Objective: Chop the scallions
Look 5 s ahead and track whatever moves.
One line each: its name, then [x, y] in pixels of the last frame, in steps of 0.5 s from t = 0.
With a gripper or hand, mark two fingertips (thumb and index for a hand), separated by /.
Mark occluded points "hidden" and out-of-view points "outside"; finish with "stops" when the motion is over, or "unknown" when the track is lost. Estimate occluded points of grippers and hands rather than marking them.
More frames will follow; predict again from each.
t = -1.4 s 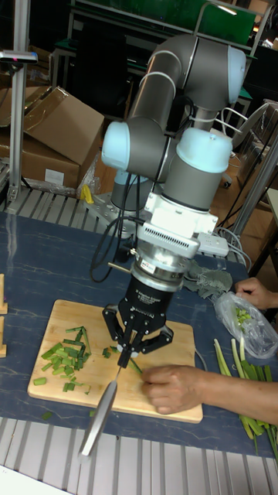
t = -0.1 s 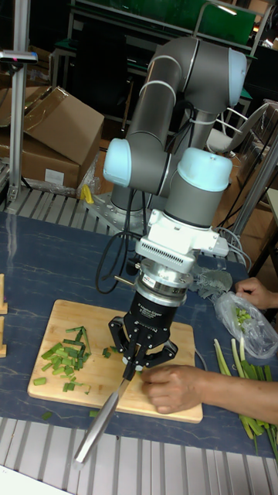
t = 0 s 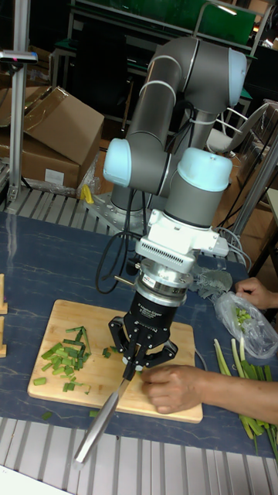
steel kitchen knife: [110, 405] [111, 405] [111, 404] [112, 402] [114, 398] [117, 391] [121, 382] [124, 376] [126, 372] [129, 368] [128, 364]
black robot gripper: [125, 378]/[129, 380] [125, 378]/[130, 380] [125, 378]/[130, 380] [126, 376]/[131, 378] [128, 373]/[133, 375] [131, 367]/[136, 369] [134, 361]/[139, 363] [137, 356]/[142, 358] [140, 351]/[145, 353] [143, 346]/[147, 348] [142, 342]/[147, 344]

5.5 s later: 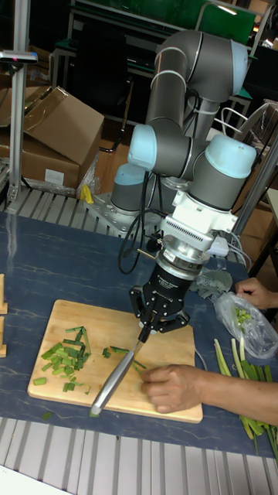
steel kitchen knife: [126, 361] [116, 372] [105, 384] [90, 387] [71, 380] [52, 373] [32, 355] [13, 329] [5, 321] [4, 326] [3, 333]
black robot gripper: [140, 340]/[145, 342] [126, 348]/[131, 350] [112, 357]/[117, 359] [95, 358]/[101, 360] [74, 348]/[79, 350] [52, 338]/[58, 340] [31, 320]/[37, 322] [11, 295]/[16, 297] [1, 287]/[6, 288] [0, 291]/[3, 292] [0, 297]/[2, 299]
human hand on the left: [147, 376]/[142, 376] [157, 374]/[151, 375] [167, 371]/[161, 375] [173, 370]/[166, 374] outside outside outside outside outside outside outside

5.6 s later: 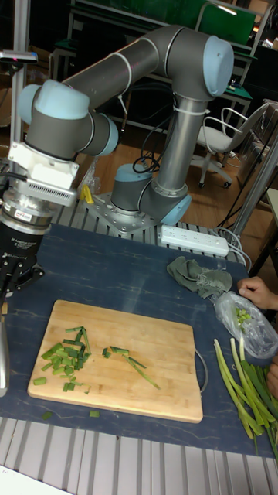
steel kitchen knife: [2, 341] [5, 339] [10, 337] [15, 335] [20, 334] [24, 333] stops
wooden knife rack: [2, 319] [3, 319] [5, 319] [7, 319] [10, 318] stops
black robot gripper: [0, 304]/[0, 306] [0, 310]/[4, 311] [1, 313]/[9, 314] [3, 316]/[14, 316] [7, 317]/[21, 317] [13, 317]/[28, 317] [15, 314]/[32, 313] [16, 306]/[35, 304] [17, 298]/[38, 295] [32, 292]/[51, 290] [58, 288]/[70, 288]

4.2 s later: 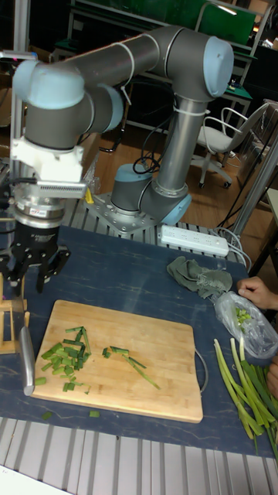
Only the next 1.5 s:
black robot gripper: [17, 294]/[39, 292] [43, 290]/[58, 289] [69, 286]/[78, 287] [84, 284]/[89, 285]

